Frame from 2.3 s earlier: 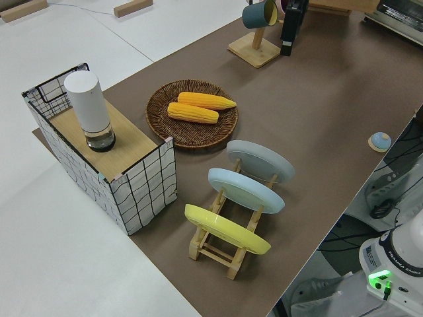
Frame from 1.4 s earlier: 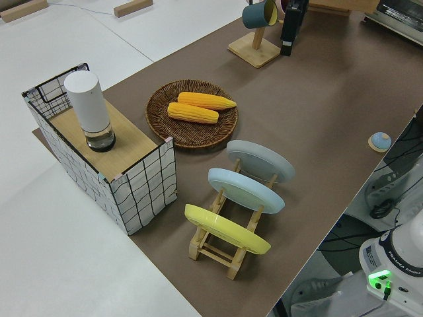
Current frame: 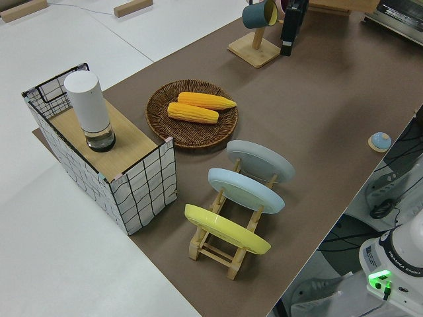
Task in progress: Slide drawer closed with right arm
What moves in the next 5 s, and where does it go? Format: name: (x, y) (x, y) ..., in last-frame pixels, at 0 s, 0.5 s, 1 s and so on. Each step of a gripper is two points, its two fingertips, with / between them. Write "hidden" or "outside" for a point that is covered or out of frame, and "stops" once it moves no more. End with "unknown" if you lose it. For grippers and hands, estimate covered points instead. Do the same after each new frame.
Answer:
right gripper: outside outside outside outside outside (347, 14)/(350, 15) (343, 8)/(345, 9) (338, 3)/(341, 4) outside outside outside

